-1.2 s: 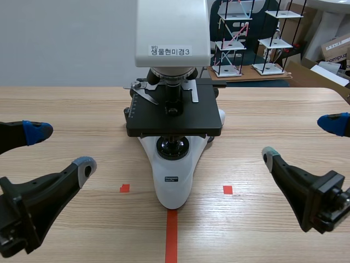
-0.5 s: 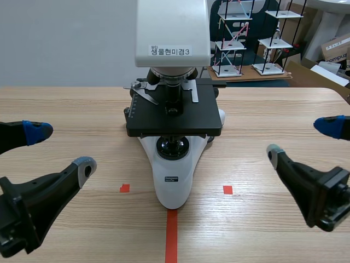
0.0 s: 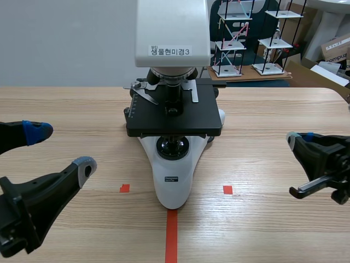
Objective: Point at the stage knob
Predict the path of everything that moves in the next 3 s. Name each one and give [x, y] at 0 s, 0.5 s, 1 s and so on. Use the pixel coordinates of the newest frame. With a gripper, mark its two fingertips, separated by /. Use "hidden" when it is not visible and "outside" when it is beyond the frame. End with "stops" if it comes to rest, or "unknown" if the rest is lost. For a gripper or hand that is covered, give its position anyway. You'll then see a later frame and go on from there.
robot's right gripper: [294, 135]/[294, 135] [261, 122]/[261, 122] [236, 110]/[236, 110] [236, 112]/[236, 112] stops

